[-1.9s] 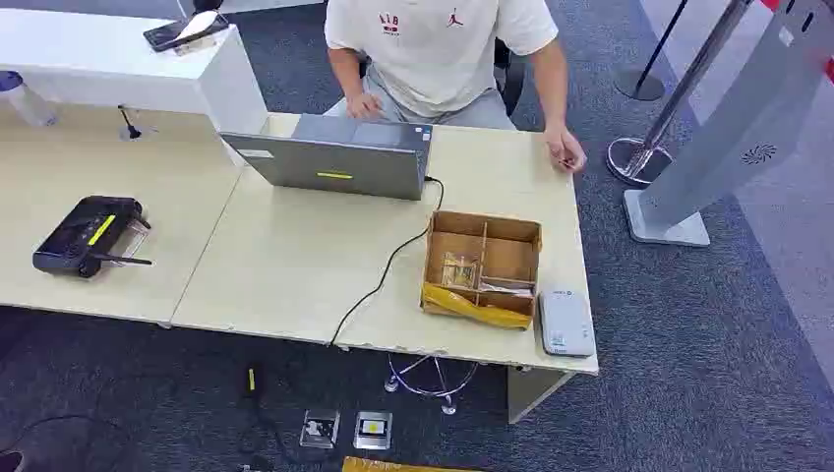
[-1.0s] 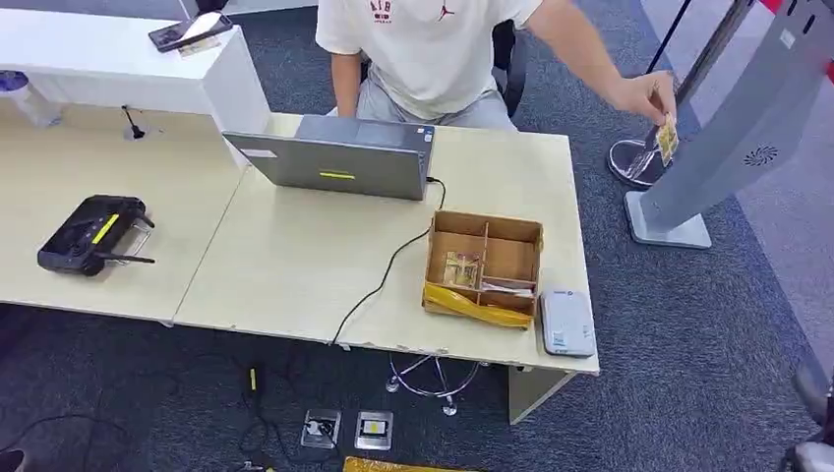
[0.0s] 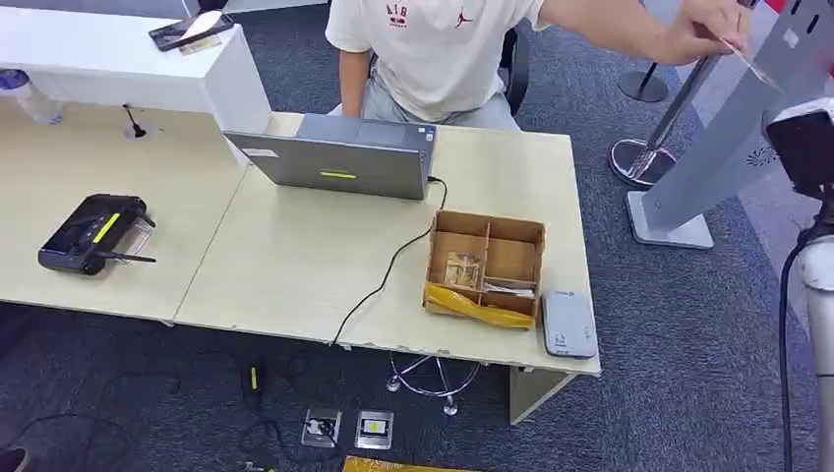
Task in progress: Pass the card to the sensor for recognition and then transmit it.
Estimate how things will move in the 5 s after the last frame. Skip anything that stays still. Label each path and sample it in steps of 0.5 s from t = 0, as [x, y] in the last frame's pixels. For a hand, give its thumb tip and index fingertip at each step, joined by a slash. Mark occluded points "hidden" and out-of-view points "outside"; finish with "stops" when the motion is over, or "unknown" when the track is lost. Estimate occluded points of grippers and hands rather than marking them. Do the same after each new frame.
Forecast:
yellow printed card: [752, 67] [738, 80] [723, 93] [738, 98] [709, 148] [666, 213] [632, 264] [619, 286] [614, 293] [610, 301] [616, 275]
robot hand: outside outside [738, 112]/[743, 50] [737, 105]/[742, 84] [709, 156]/[712, 136] [665, 220]/[667, 202] [631, 272]/[632, 255] [619, 294]/[617, 277] [614, 301]/[612, 285] [610, 309]/[607, 293] [616, 283]/[612, 267]
human hand on the right: [730, 50]/[743, 48] [708, 70]/[722, 68] [685, 91]/[701, 87] [586, 127]/[599, 134] [574, 155]/[579, 164] [559, 177]/[566, 181] [545, 191]/[555, 191] [545, 192]/[555, 192] [545, 192]/[556, 192] [545, 193]/[556, 193] [527, 166]/[540, 168]

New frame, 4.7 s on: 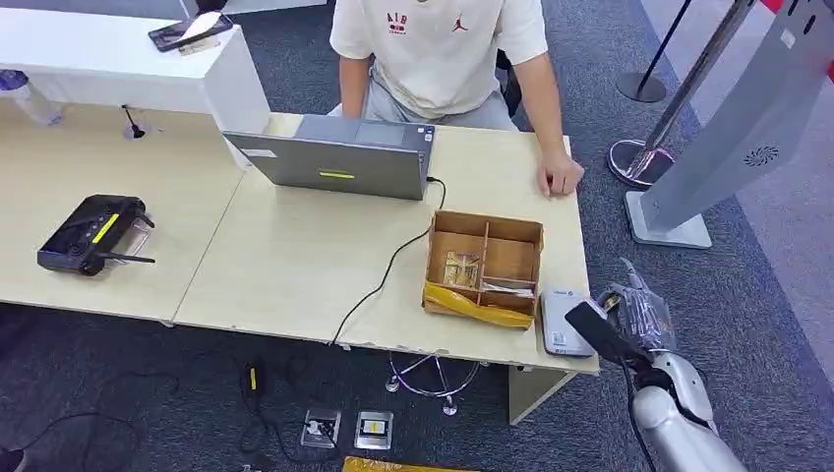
yellow printed card: [609, 304] [620, 256] [632, 209] [621, 181] [604, 158] [588, 136] [491, 170] [483, 167] stops
robot hand: [609, 312]/[605, 296] [620, 264]/[616, 248] [632, 217]/[628, 200] [623, 189]/[620, 172] [608, 167]/[607, 148] [593, 145]/[594, 125] [591, 166]/[610, 99] [545, 201]/[578, 130] [526, 240]/[554, 167] [522, 268]/[540, 189] [505, 287]/[518, 219]
human hand on the left: outside outside [394, 116]/[387, 125] [447, 121]/[440, 131] [513, 127]/[507, 138] [580, 133]/[573, 145] [476, 147]/[468, 158] [395, 110]/[393, 120] [353, 119]/[344, 128] stops
human hand on the right: [545, 193]/[556, 193] [516, 147]/[529, 152] [487, 102]/[501, 111] [480, 98]/[492, 107] [478, 104]/[488, 113] [477, 111]/[483, 119] [471, 118]/[480, 126] [486, 117]/[492, 127] [527, 180]/[539, 182] stops

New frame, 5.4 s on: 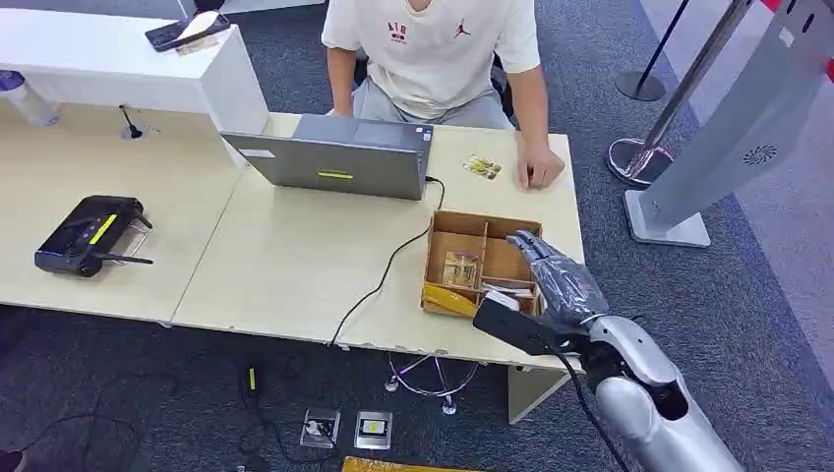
tan printed card: [504, 288] [504, 288] [504, 288] [504, 288] [504, 288] [504, 288] [504, 286] [503, 281] [502, 280] [500, 282] [520, 250]
robot hand: [491, 299]/[507, 237] [481, 293]/[504, 223] [474, 295]/[491, 228] [477, 297]/[493, 235] [481, 298]/[500, 237] [486, 298]/[507, 240] [494, 296]/[511, 248] [507, 288]/[512, 264] [509, 286]/[509, 266] [508, 286]/[507, 267] [526, 253]/[524, 235]
human hand on the right: [524, 185]/[536, 185] [524, 185]/[536, 185] [524, 185]/[536, 185] [524, 185]/[536, 185] [524, 185]/[536, 185] [524, 185]/[536, 185] [524, 185]/[536, 185] [524, 185]/[536, 185] [524, 185]/[536, 185] [530, 177]/[540, 181] [550, 141]/[553, 150]

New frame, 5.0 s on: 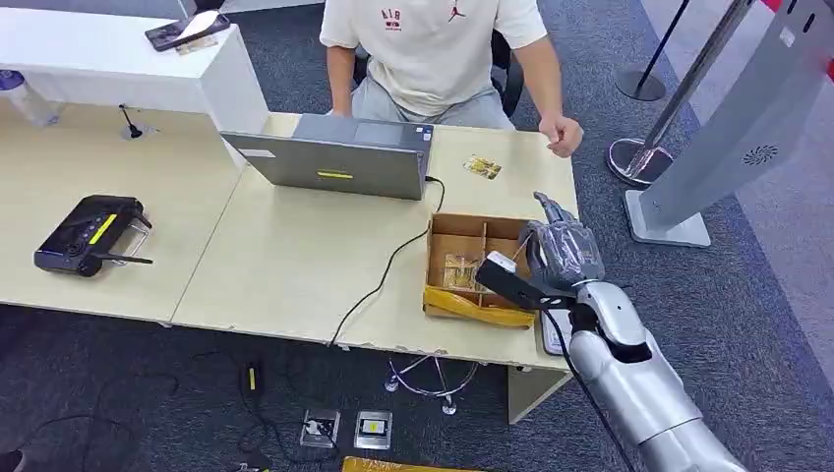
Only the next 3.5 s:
tan printed card: [520, 250] [542, 191] [564, 131] [586, 72] [536, 148] [519, 235] [511, 269] [503, 289]
robot hand: [526, 253]/[524, 235] [549, 195]/[547, 174] [573, 136]/[571, 113] [596, 78]/[594, 52] [588, 109]/[602, 21] outside outside outside
human hand on the right: [550, 141]/[553, 150] [561, 118]/[564, 129] [572, 96]/[576, 107] [582, 73]/[588, 86] [530, 148]/[538, 157] [528, 229]/[536, 235] [519, 272]/[532, 281] [506, 306]/[525, 318]

